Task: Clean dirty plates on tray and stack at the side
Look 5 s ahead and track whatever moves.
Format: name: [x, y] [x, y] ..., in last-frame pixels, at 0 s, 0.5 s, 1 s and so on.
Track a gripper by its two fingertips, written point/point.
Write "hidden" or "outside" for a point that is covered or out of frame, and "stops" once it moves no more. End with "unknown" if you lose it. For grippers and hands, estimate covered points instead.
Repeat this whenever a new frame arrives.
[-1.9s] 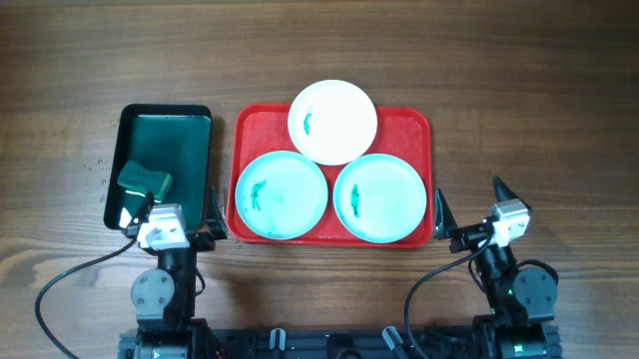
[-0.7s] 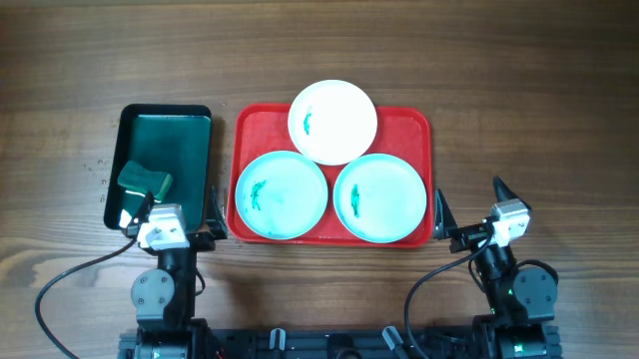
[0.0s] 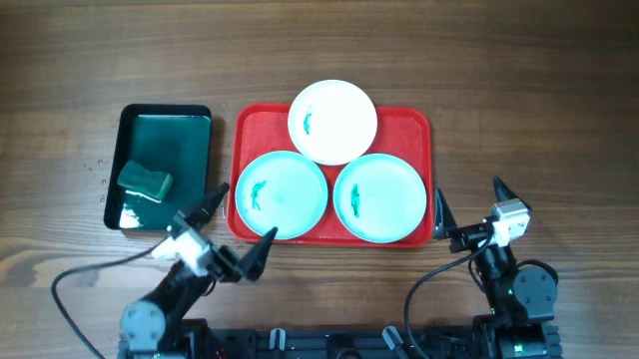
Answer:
robot's left gripper: [227, 185]/[271, 224] [182, 138]/[233, 135] [141, 168]/[172, 129] [147, 207]/[165, 174] [143, 194]/[162, 154] [135, 198]/[152, 165] [156, 193]/[172, 156] [136, 194]/[149, 168] [161, 191]/[176, 157] [145, 208]/[166, 169] [135, 203]/[153, 170]

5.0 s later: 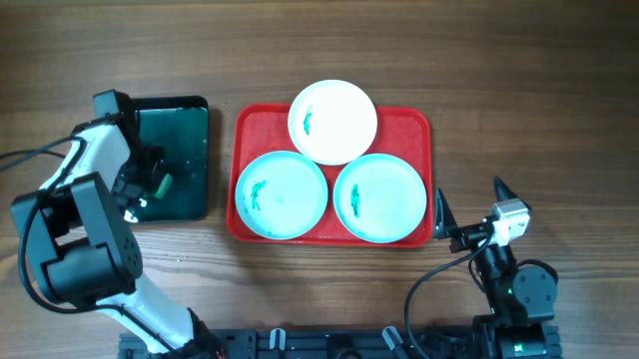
green sponge: [150, 181] [153, 179] [151, 155] [150, 131] [266, 185] [290, 200] stops
robot's left gripper: [135, 203]/[153, 170] [153, 182]/[154, 182] [165, 167]/[165, 167] [152, 145]/[152, 145] [284, 189]/[284, 189] [260, 189]/[287, 181] [236, 194]/[283, 178] [236, 194]/[283, 178] [236, 194]/[283, 178] [236, 195]/[283, 179] [220, 212]/[264, 190]
robot's right gripper: [441, 189]/[495, 179] [441, 189]/[495, 179] [441, 189]/[495, 179] [441, 189]/[495, 179] [441, 189]/[495, 179] [441, 189]/[495, 179] [440, 188]/[495, 177] [430, 218]/[438, 187] [347, 141]/[373, 136] [321, 175]/[339, 175] [319, 181]/[332, 180]

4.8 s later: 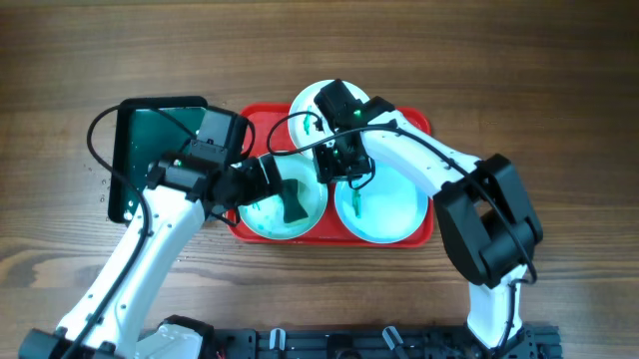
green sponge: [292, 200] [292, 200] [292, 200] [291, 199] [273, 201] [249, 196] [227, 188] [206, 181] [179, 195] stops
light teal plate: [282, 194] [284, 194] [283, 194] [283, 193] [281, 193] [279, 194] [276, 195] [273, 195] [284, 167] [285, 150] [286, 151]
robot's left gripper: [231, 198]/[278, 181] [229, 216]/[271, 195] [273, 199]/[292, 192] [285, 195]/[292, 192] [269, 200]/[269, 200] [264, 173]/[264, 173] [252, 179]/[252, 179] [215, 161]/[215, 161] [159, 185]/[160, 184] stops
robot's right gripper: [318, 179]/[332, 178] [321, 178]/[325, 178] [322, 185]/[323, 185] [322, 185]/[323, 185] [322, 185]/[322, 185] [321, 185]/[321, 185] [321, 186]/[322, 186] [315, 186]/[316, 186] [327, 142]/[328, 142] [314, 121]/[314, 120] [301, 125]/[301, 125]

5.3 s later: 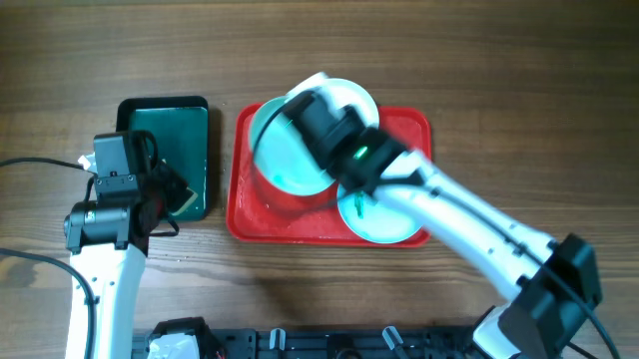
green sponge: [178, 195] [178, 196] [181, 196] [181, 196] [185, 194] [197, 186] [229, 182] [270, 178] [273, 184] [273, 190] [232, 177]
light teal plate: [295, 147] [451, 95] [477, 123] [476, 133] stops
white plate: [334, 121] [334, 121] [334, 121] [334, 121] [322, 130] [286, 158] [278, 170] [280, 175] stops
robot's left gripper: [161, 184]/[161, 184] [163, 185]/[163, 185] [165, 186]/[165, 186] [165, 185]/[166, 184] [165, 185]/[166, 185] [176, 181]/[177, 181] [230, 160]/[230, 160] [268, 170]/[269, 169] [242, 176]/[242, 176] [266, 184]/[266, 184] [223, 167]/[224, 167]
robot's right gripper: [335, 119]/[335, 118] [514, 109]/[515, 109] [511, 132]/[528, 146] [382, 105]/[412, 110] [369, 129]/[374, 130] [315, 165]/[320, 165] [320, 167]/[321, 167] stops

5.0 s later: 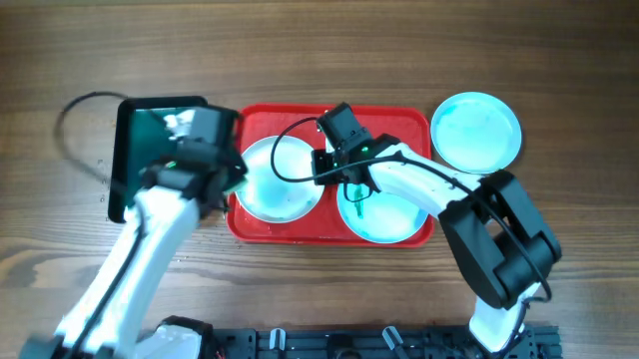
green sponge: [230, 176] [178, 186] [174, 191] [173, 191] [173, 191] [173, 191] [173, 191] [173, 191] [173, 191] [186, 175] [227, 172]
white plate: [280, 178] [298, 137] [316, 117] [345, 128] [441, 119] [481, 125] [476, 132] stops
light teal plate: [383, 198] [383, 198] [383, 198] [383, 198] [383, 198] [383, 198] [382, 198] [381, 198] [379, 198] [341, 197] [338, 196]
robot's left gripper: [218, 163]/[218, 163] [154, 182]/[154, 182] [157, 181]/[157, 181] [157, 182]/[157, 181] [157, 181]/[158, 181] [157, 181]/[158, 181] [157, 181]/[157, 181] [157, 180]/[157, 180] [157, 180]/[157, 180] [174, 171]/[174, 171] [220, 165]/[220, 165]
robot's right gripper: [320, 169]/[320, 169] [355, 110]/[356, 110] [341, 89]/[341, 89] [370, 109]/[370, 109] [513, 116]/[513, 116] [516, 134]/[530, 144] [473, 130]/[499, 142] [412, 167]/[436, 170] [407, 187]/[423, 188] [371, 205]/[386, 204] [380, 199]/[381, 199]

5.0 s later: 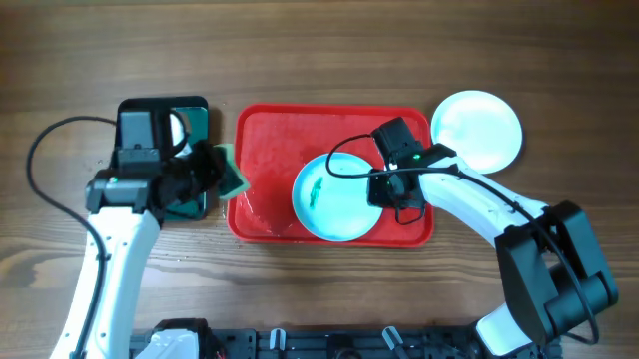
green sponge: [227, 172] [248, 178] [269, 185] [291, 191] [301, 190] [295, 191] hidden [164, 171] stops
light teal plate: [338, 196] [330, 195] [322, 193] [313, 191] [314, 193] [316, 195] [326, 178] [335, 148] [331, 142] [421, 116] [470, 127]
robot's left gripper: [220, 165]/[220, 165] [294, 182]/[294, 182] [319, 192]/[319, 192] [275, 177]/[275, 177] [322, 178]/[322, 178] [259, 166]/[259, 166] [186, 153]/[187, 153] [152, 167]/[152, 167] stops
robot's right gripper: [380, 199]/[381, 199] [363, 195]/[363, 195] [362, 194]/[362, 194] [357, 194]/[357, 194] [358, 194]/[358, 194] [357, 194]/[357, 194] [374, 167]/[374, 167] [369, 122]/[370, 122] [345, 111]/[345, 111] [457, 123]/[457, 123] [529, 149]/[538, 158]

